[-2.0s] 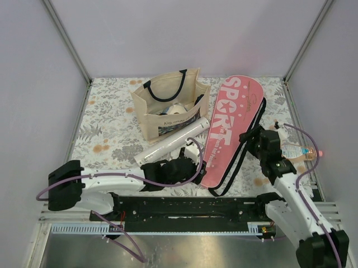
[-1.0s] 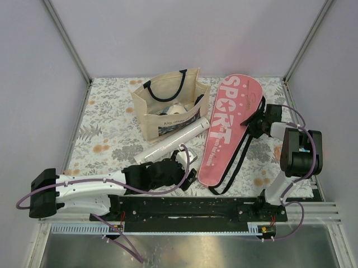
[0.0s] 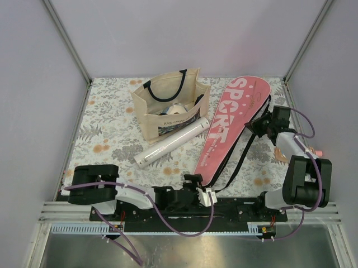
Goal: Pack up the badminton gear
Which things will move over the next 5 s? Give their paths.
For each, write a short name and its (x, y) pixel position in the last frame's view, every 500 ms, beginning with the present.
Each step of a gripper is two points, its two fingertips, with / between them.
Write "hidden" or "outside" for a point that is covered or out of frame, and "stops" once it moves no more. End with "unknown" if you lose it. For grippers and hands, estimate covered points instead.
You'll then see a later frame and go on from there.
white shuttlecock tube: (172, 142) (172, 142) (172, 142) (169, 143) (165, 143) stops
robot's left gripper: (200, 175)/(205, 191) (204, 178)/(208, 193) (206, 180)/(206, 180) (195, 172)/(195, 172) (185, 168)/(186, 168) (184, 168)/(184, 168) (185, 168)/(185, 168) (185, 167)/(185, 168) (185, 167)/(186, 168) (187, 167)/(187, 168) (188, 170)/(189, 170)
robot's right gripper: (246, 124)/(246, 124) (246, 125)/(246, 125) (246, 124)/(246, 124) (247, 106)/(253, 113) (268, 97)/(276, 100) (263, 96)/(271, 102) (258, 108)/(265, 118) (255, 129)/(258, 135) (249, 124)/(251, 131) (250, 122)/(250, 122) (248, 94)/(248, 94)

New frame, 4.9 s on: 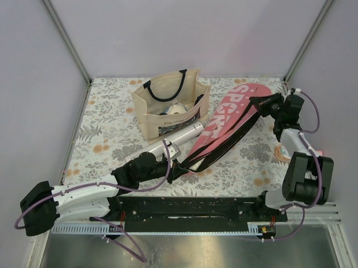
pink racket bag: (232, 123) (230, 123) (230, 122) (227, 119) (226, 117) (226, 116) (226, 117) (227, 116) (229, 116) (233, 114) (240, 113)
robot's left gripper: (188, 170)/(188, 170) (189, 170)/(190, 170) (189, 165)/(190, 165) (186, 153)/(186, 153) (185, 148)/(186, 148) (186, 148)/(186, 148) (187, 149)/(187, 149) (188, 149)/(188, 149) (190, 148)/(190, 148) (194, 146)/(194, 146) (199, 146)/(199, 146)
robot's right gripper: (251, 98)/(251, 98) (239, 95)/(245, 102) (265, 92)/(274, 98) (268, 99)/(276, 99) (269, 97)/(277, 94) (265, 93)/(273, 89) (266, 92)/(271, 90) (268, 91)/(268, 91) (266, 95)/(266, 95) (246, 110)/(246, 110) (224, 133)/(224, 133)

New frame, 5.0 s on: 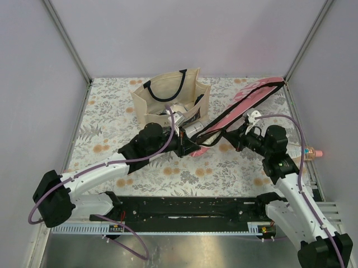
pink racket bag: (241, 113) (241, 113) (242, 112) (242, 114) (243, 116) (244, 116) (244, 115) (243, 119) (245, 126) stops
robot's left gripper: (200, 146)/(200, 146) (199, 148)/(199, 148) (192, 144)/(199, 152) (186, 145)/(192, 158) (193, 153)/(194, 154) (196, 149)/(197, 151) (194, 151)/(194, 152) (189, 156)/(192, 160) (183, 155)/(193, 170) (166, 129)/(181, 146) (147, 130)/(163, 144)
robot's right gripper: (223, 134)/(223, 134) (209, 146)/(209, 146) (206, 150)/(206, 150) (206, 149)/(206, 149) (206, 150)/(206, 150) (201, 153)/(201, 153) (194, 156)/(194, 156) (203, 156)/(214, 150) (226, 147)/(247, 145) (238, 144)/(258, 144) (248, 144)/(267, 145)

